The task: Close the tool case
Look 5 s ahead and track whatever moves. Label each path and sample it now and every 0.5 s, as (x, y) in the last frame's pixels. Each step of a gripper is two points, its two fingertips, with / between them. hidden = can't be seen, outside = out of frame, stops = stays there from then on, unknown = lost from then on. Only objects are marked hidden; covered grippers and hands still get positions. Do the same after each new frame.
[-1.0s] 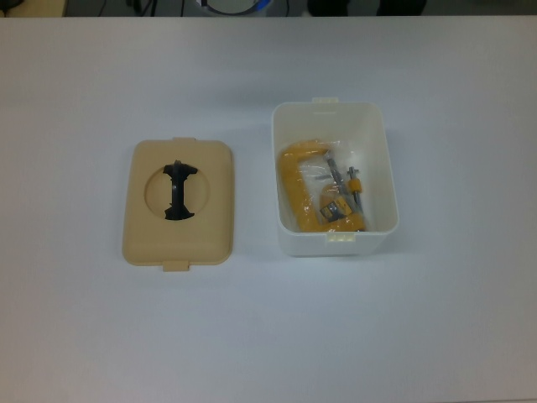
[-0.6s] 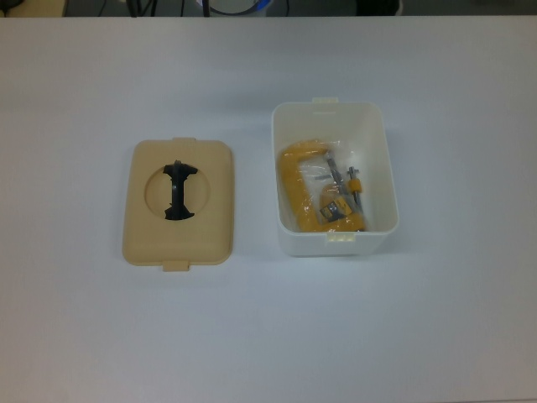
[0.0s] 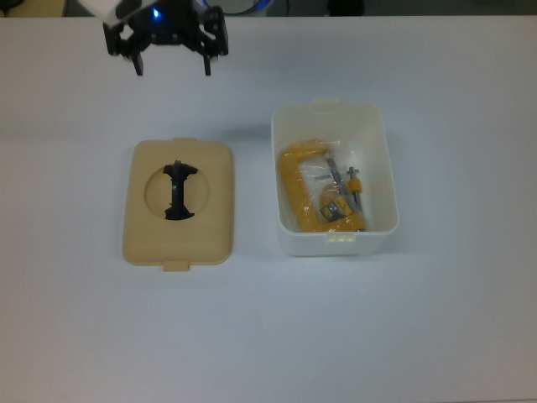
tan case lid with black handle: (179, 202) (179, 202) (179, 202) (179, 202) (178, 202) (168, 185) (162, 156) (207, 147) (273, 148) (308, 150) (327, 156)
gripper: (145, 72)/(206, 72) (148, 140)/(203, 141) (129, 181)/(181, 185) (152, 181)/(198, 183) (170, 185)/(189, 185) (165, 174)/(171, 174) (148, 121)/(154, 121) (202, 118)/(209, 118) (292, 115)/(298, 115) (324, 118)/(331, 118) (330, 129)/(336, 129)

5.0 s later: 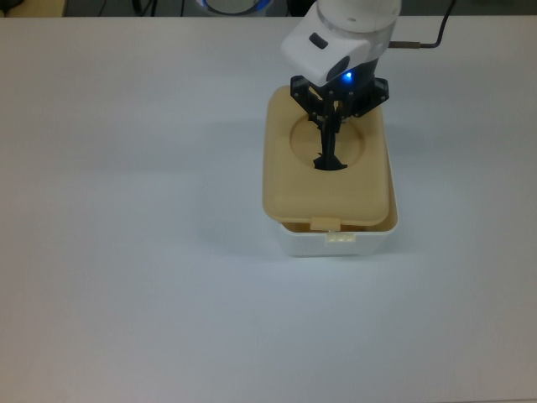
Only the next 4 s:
gripper: (328, 129)/(335, 129) (335, 137)/(342, 137) (323, 139)/(349, 139) (299, 121)/(358, 121) (175, 37)/(245, 44) outside outside outside/(216, 4) (150, 4)/(215, 9)

